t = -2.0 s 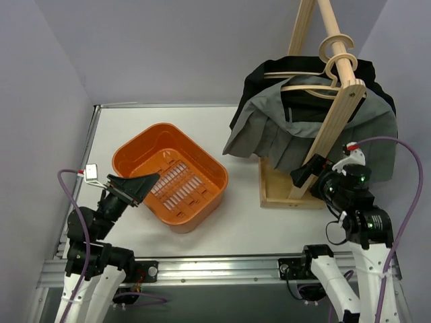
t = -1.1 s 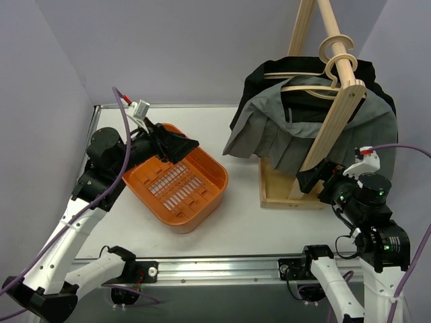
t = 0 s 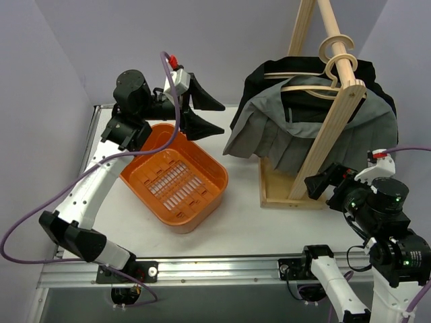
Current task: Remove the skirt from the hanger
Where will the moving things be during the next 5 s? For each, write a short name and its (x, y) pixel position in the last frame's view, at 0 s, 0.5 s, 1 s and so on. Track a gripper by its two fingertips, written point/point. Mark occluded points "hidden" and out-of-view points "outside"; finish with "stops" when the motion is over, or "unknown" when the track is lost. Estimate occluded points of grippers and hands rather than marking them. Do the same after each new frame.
gray pleated skirt: (313, 129) (313, 129) (313, 129) (316, 129) (326, 130) (312, 130) (318, 133) (324, 133) (317, 134) (309, 133) (303, 130)
beige plastic hanger: (326, 93) (326, 93) (326, 93) (327, 93) (329, 94) (325, 94) (331, 101) (334, 102) (331, 102) (326, 100) (323, 95)
robot's left gripper: (225, 107)/(224, 130) (234, 93)/(231, 111) (251, 89)/(251, 105) (258, 91)/(259, 111) (269, 97)/(270, 116) (276, 99)/(276, 116) (283, 115)/(283, 122) (285, 120)/(285, 127) (283, 119)/(283, 126) (276, 106)/(277, 112) (272, 98)/(272, 103)
robot's right gripper: (307, 175)/(332, 184) (310, 175)/(335, 186) (312, 174)/(337, 185) (314, 174)/(340, 185) (315, 175)/(341, 185) (317, 175)/(344, 186) (318, 176)/(345, 187) stops

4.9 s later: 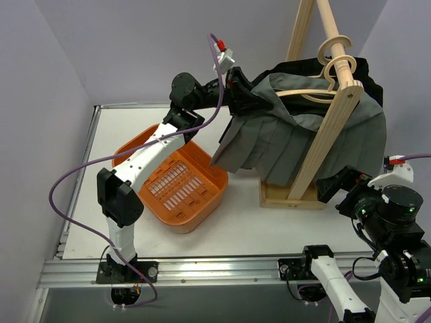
gray pleated skirt: (302, 131) (305, 126) (300, 127) (283, 125) (244, 149) (210, 179) (192, 205) (196, 208) (199, 206) stops
beige plastic hanger: (323, 96) (320, 90) (314, 88) (292, 91) (265, 114) (223, 142) (204, 165) (213, 168) stops
black pleated skirt: (306, 112) (312, 112) (311, 111) (314, 111) stops
robot's left gripper: (273, 98)/(272, 104) (271, 93)/(270, 98) (264, 94)/(264, 99) (243, 99)/(242, 104) (215, 123)/(217, 128) (180, 159)/(184, 162) (162, 184)/(166, 186) (173, 179)/(177, 181) (168, 186)/(171, 189) stops
robot's right gripper: (319, 177)/(346, 188) (319, 177)/(347, 189) (320, 177)/(347, 188) (319, 177)/(346, 188) (297, 175)/(320, 181) (279, 177)/(300, 181) (265, 177)/(283, 178) (206, 191)/(229, 183) (200, 166)/(218, 162) (205, 159)/(221, 156) (204, 157)/(217, 154)

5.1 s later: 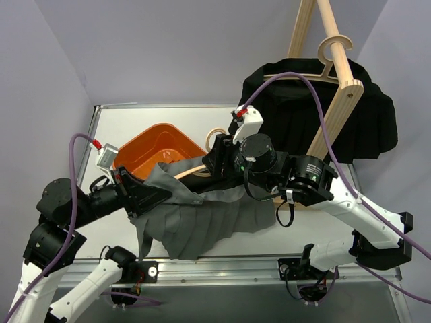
gray pleated skirt: (201, 205) (204, 204) (205, 203) (207, 202) (206, 202) (206, 201) (206, 200) (206, 200) (211, 198) stops
beige plastic hanger: (212, 169) (215, 169) (218, 168) (220, 166) (221, 165) (219, 164) (219, 163) (219, 162) (225, 163) stops
robot's left gripper: (169, 187)/(172, 191) (173, 187)/(175, 191) (175, 185)/(178, 188) (176, 183)/(179, 186) (176, 181)/(179, 184) (174, 181)/(176, 183) (174, 180)/(176, 183) (176, 179)/(178, 181) (179, 173)/(183, 177) (179, 172)/(179, 172) (167, 183)/(167, 183)
robot's right gripper: (204, 157)/(215, 155) (206, 155)/(211, 154) (209, 153)/(214, 152) (209, 151)/(229, 147) (213, 148)/(229, 145) (217, 151)/(234, 148) (216, 150)/(225, 148) (217, 150)/(218, 150) (223, 150)/(224, 150) (226, 150)/(227, 150) (238, 145)/(239, 145)

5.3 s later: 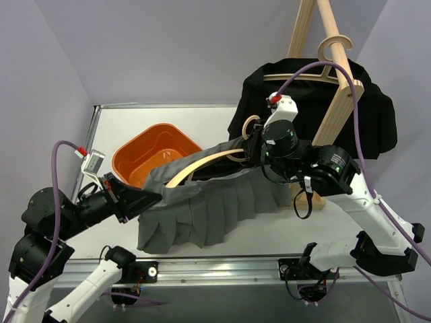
gray pleated skirt: (214, 195) (208, 200) (203, 206) (192, 230) (181, 270) (180, 285) (181, 279) (181, 273) (182, 268) stops
beige plastic hanger: (228, 163) (225, 165) (216, 177) (217, 170) (217, 160) (215, 162) (213, 167) (212, 167) (211, 164) (212, 169) (213, 168)
robot's left gripper: (161, 193)/(161, 193) (169, 204)/(169, 205) (177, 207)/(177, 207) (167, 232)/(167, 232) (150, 268)/(150, 269) (157, 266)/(144, 272) (162, 249)/(151, 257) (153, 210)/(166, 213) (147, 214)/(161, 217) (153, 166)/(171, 166) (158, 159)/(176, 162)
robot's right gripper: (244, 142)/(245, 142) (244, 137)/(244, 137) (219, 140)/(219, 140) (219, 122)/(220, 122) (219, 108)/(220, 108) (217, 118)/(218, 118) (218, 124)/(219, 124) (219, 127)/(220, 127) (218, 130)/(219, 130) (221, 145)/(222, 145) (218, 147)/(219, 147)

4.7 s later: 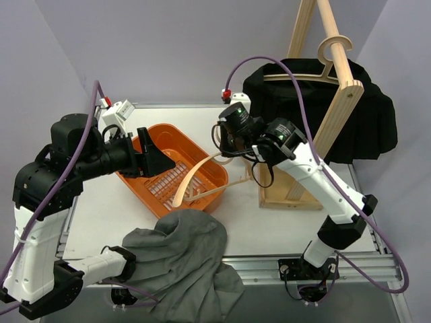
beige plastic hanger: (214, 170) (212, 168) (211, 162) (208, 162) (211, 162) (230, 150) (275, 123) (297, 108) (315, 98) (323, 100) (326, 105)
robot's left gripper: (157, 162)/(176, 162) (161, 161)/(179, 166) (176, 166)/(195, 172) (182, 168)/(188, 169) (182, 169)/(188, 171) (195, 157)/(200, 161) (231, 131)/(234, 136) (250, 118)/(252, 123) (259, 105)/(261, 110) (270, 105)/(271, 110) (266, 111)/(272, 124)
robot's right gripper: (221, 146)/(222, 146) (218, 144)/(218, 144) (216, 137)/(216, 137) (216, 137)/(217, 137) (204, 142)/(230, 138) (244, 137)/(244, 137) (278, 112)/(278, 112) (302, 101)/(302, 101) (297, 145)/(297, 145) (301, 145)/(301, 145) (294, 145)/(295, 145)

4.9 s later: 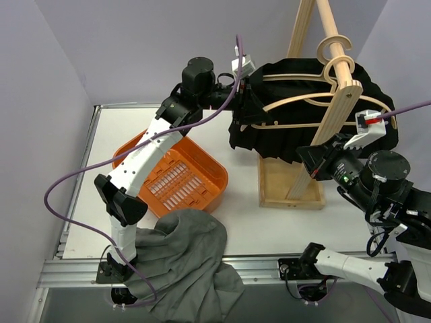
gray pleated skirt: (182, 267) (182, 267) (182, 267) (182, 267) (183, 267) (181, 256) (171, 209) (171, 164) (165, 117) (167, 113) (165, 136)
robot's left gripper: (270, 113)/(272, 119) (236, 107)/(251, 119) (142, 118)/(167, 123) (119, 167)/(144, 167) (113, 176)/(138, 174) (113, 179)/(138, 177) (115, 181)/(136, 179) (122, 191)/(140, 191) (133, 194)/(152, 196) (132, 195)/(150, 196) (125, 190)/(144, 191)
robot's right gripper: (295, 145)/(295, 145) (263, 155)/(287, 152) (220, 192)/(240, 179) (184, 216)/(199, 202) (178, 226)/(187, 216) (184, 219)/(184, 219) (164, 161)/(164, 161) (142, 80)/(142, 80) (148, 37)/(148, 37) (150, 56)/(150, 56) (147, 85)/(147, 85)

